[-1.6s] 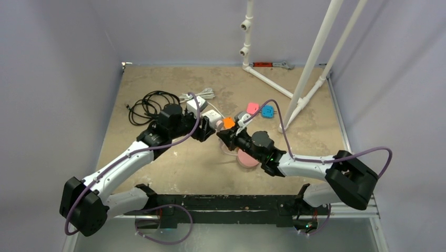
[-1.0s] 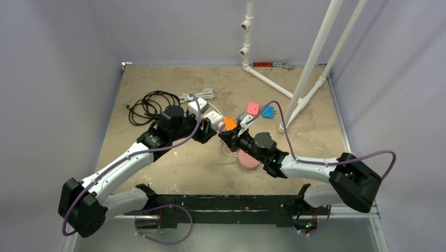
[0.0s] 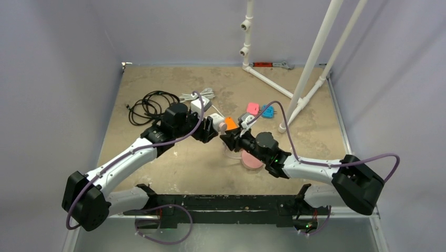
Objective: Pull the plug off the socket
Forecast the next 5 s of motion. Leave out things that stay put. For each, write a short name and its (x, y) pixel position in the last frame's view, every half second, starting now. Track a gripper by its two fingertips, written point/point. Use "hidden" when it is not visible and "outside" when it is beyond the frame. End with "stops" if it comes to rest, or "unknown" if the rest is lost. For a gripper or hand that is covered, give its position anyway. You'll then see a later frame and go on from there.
white cube socket: (216, 122) (217, 123) (221, 123) (224, 123) (220, 123) (220, 122) (225, 120) (229, 119) (230, 120) (227, 123) (224, 128)
pink round plug: (222, 127) (224, 127) (227, 128) (231, 128) (227, 128) (226, 127) (231, 125) (236, 124) (237, 126) (235, 128) (230, 133)
pink round power hub: (252, 159) (254, 159) (256, 159) (258, 159) (256, 159) (256, 159) (258, 158) stops
robot's left gripper: (209, 126)/(218, 133) (211, 128)/(219, 134) (213, 127)/(222, 134) (215, 126)/(224, 133) (213, 128)/(221, 135) (211, 126)/(219, 133) (200, 121)/(207, 125) (203, 120)/(210, 125) (213, 124)/(224, 139) (217, 129)/(226, 142) (217, 129)/(226, 139)
robot's right gripper: (221, 135)/(225, 131) (219, 133)/(221, 132) (224, 134)/(225, 133) (227, 133)/(228, 132) (222, 133)/(222, 132) (221, 131)/(222, 131) (230, 130)/(231, 129) (231, 129)/(232, 129) (232, 131)/(233, 130) (230, 133)/(231, 132) (226, 139)/(226, 138)

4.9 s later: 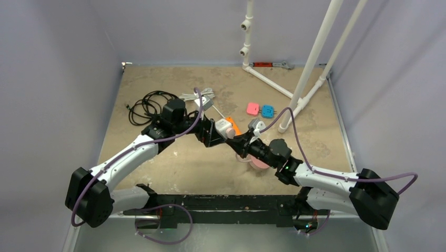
white cube socket: (224, 128) (224, 129) (220, 126) (217, 123) (222, 125) (219, 124) (216, 121) (220, 121) (227, 120) (227, 122) (223, 126)
pink round plug: (230, 133) (229, 134) (226, 131) (223, 129) (228, 130) (225, 129) (223, 126) (226, 126) (232, 124) (233, 126) (230, 131)
robot's left gripper: (217, 128)/(226, 140) (218, 131)/(226, 140) (221, 134)/(225, 141) (212, 127)/(219, 134) (215, 127)/(223, 134) (214, 127)/(222, 134) (212, 126)/(219, 132) (210, 124)/(219, 131) (201, 122)/(203, 123) (209, 122)/(219, 132) (214, 127)/(223, 140)
robot's right gripper: (226, 138)/(227, 138) (225, 139)/(226, 139) (226, 140)/(227, 139) (219, 134)/(220, 133) (225, 136)/(226, 135) (224, 135)/(225, 134) (219, 131)/(220, 130) (222, 132)/(223, 131) (231, 129)/(232, 128) (230, 130)/(231, 130) (228, 136)/(228, 135)

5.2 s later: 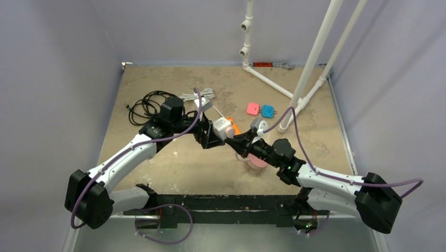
white cube socket: (222, 127) (223, 128) (222, 129) (218, 125) (217, 124) (219, 123) (217, 122) (215, 123) (215, 121) (219, 120) (209, 120)
pink round plug: (229, 132) (229, 133) (228, 135) (224, 131) (223, 130) (225, 129) (223, 129) (220, 128) (222, 127) (225, 126) (216, 125)
robot's left gripper: (217, 129)/(225, 142) (219, 132)/(225, 142) (220, 133)/(224, 141) (217, 130)/(222, 138) (211, 128)/(218, 135) (210, 125)/(219, 132) (211, 126)/(218, 133) (209, 126)/(216, 133) (206, 124)/(215, 131) (209, 123)/(218, 130) (203, 125)/(211, 130)
robot's right gripper: (226, 138)/(226, 137) (225, 139)/(226, 137) (224, 140)/(225, 139) (224, 138)/(224, 137) (218, 135)/(219, 134) (222, 135)/(223, 134) (220, 134)/(221, 133) (216, 133)/(217, 132) (218, 133)/(219, 132) (222, 132)/(223, 132) (213, 131)/(214, 131)

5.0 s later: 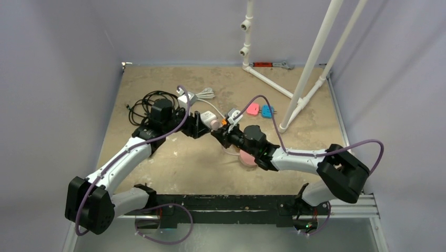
white cube socket: (208, 120) (208, 119) (219, 122) (222, 125) (222, 131) (219, 133) (220, 135) (220, 135) (217, 132) stops
pink round plug: (215, 125) (214, 125) (224, 125) (227, 129) (229, 136) (226, 140) (225, 142) (225, 141) (224, 138) stops
pink round power hub: (249, 156) (246, 157) (258, 160) (261, 161) (263, 160) (262, 160) stops
robot's left gripper: (203, 124)/(211, 129) (199, 123)/(208, 129) (196, 120)/(205, 124) (196, 113)/(206, 120) (210, 123)/(217, 137) (214, 133)/(220, 145) (218, 139)/(222, 148) (219, 141)/(223, 148) (212, 136)/(218, 143) stops
robot's right gripper: (213, 131)/(214, 130) (211, 131)/(212, 130) (222, 132)/(223, 132) (224, 134)/(225, 133) (227, 141)/(228, 140) (225, 144)/(225, 143) (224, 147)/(224, 145) (224, 146)/(225, 145) (224, 143)/(232, 132) (219, 143)/(228, 134) (216, 143)/(224, 136)

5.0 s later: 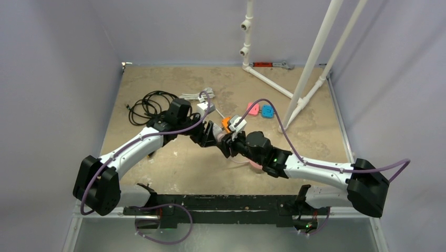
white cube socket: (217, 132) (216, 132) (216, 132) (220, 133) (221, 134) (218, 131) (203, 121) (203, 121) (198, 117) (196, 120) (193, 120)
pink round plug: (222, 138) (222, 138) (222, 138) (225, 139) (226, 139) (226, 139) (226, 140) (231, 134) hidden hidden (236, 112)
pink round power hub: (259, 159) (259, 159) (259, 159) (260, 159) (261, 159) (261, 159) (259, 159) (259, 158) (265, 152) (269, 149) (270, 148)
robot's left gripper: (211, 137)/(217, 143) (209, 137)/(216, 144) (209, 137)/(216, 143) (214, 137)/(221, 143) (214, 137)/(221, 144) (211, 134)/(219, 141) (197, 126)/(207, 131) (196, 125)/(206, 130) (190, 122)/(201, 126) (189, 125)/(199, 129) (185, 126)/(196, 129)
robot's right gripper: (216, 143)/(224, 136) (216, 141)/(222, 136) (218, 140)/(223, 135) (223, 143)/(228, 137) (223, 143)/(228, 138) (221, 141)/(227, 136) (222, 143)/(228, 138) (227, 136)/(234, 132) (241, 110)/(248, 109) (244, 104)/(251, 102) (237, 104)/(253, 101)

